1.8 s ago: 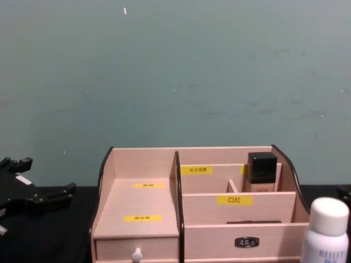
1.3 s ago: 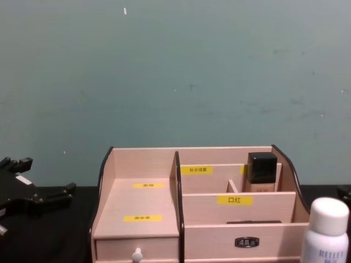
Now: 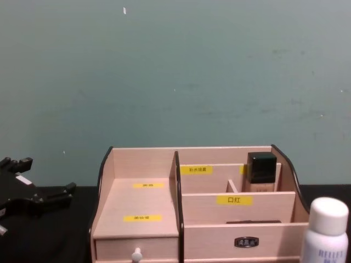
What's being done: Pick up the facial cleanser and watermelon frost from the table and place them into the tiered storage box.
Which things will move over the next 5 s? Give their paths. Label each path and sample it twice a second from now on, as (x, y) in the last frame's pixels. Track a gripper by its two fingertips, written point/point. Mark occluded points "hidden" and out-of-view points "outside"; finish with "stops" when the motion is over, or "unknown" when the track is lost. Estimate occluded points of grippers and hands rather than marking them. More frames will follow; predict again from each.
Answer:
white spray bottle: (324, 262) (324, 262) (324, 262) (324, 262) (324, 262) (324, 262) (324, 262) (323, 262) (323, 260) (318, 219) (285, 161)
right gripper: outside outside (340, 258)/(350, 228) (327, 260)/(350, 229) (306, 256)/(350, 226) (294, 254)/(340, 226) (289, 255)/(335, 227) (295, 252)/(328, 231) (296, 249)/(328, 230) (292, 207)/(325, 190) (259, 148)/(291, 136)

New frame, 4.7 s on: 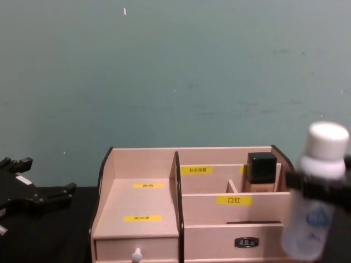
white spray bottle: (315, 192) (264, 140) (228, 134) (221, 138) (220, 144) (215, 161) (210, 172) (208, 174) stops
right gripper: (289, 180)/(322, 164) (240, 128)/(270, 117) (207, 122)/(235, 112) (200, 127)/(227, 117) (199, 134)/(226, 124) (196, 151)/(223, 140) (192, 159)/(223, 147) (190, 154)/(226, 139) (204, 172)/(241, 152) (230, 222)/(271, 194) outside

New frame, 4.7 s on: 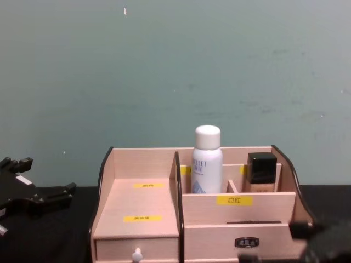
clear jar with blue lid: hidden hidden hidden hidden hidden hidden hidden (227, 262) (209, 246) (179, 219) (149, 191)
right gripper: (242, 262)/(293, 230) outside outside outside outside outside outside (207, 262)/(243, 252) (190, 245)/(226, 231) (160, 214)/(198, 198) (130, 183)/(169, 164)

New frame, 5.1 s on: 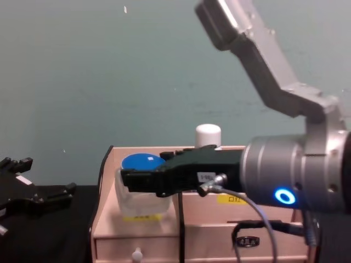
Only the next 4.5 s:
right gripper: (124, 177)/(163, 157) (126, 178)/(163, 159) (127, 179)/(163, 162) (125, 173)/(166, 154) (123, 167)/(169, 147) (156, 148)/(203, 129) (240, 110)/(285, 95) (309, 84)/(350, 72) (321, 111)/(350, 96) (332, 139)/(350, 121)

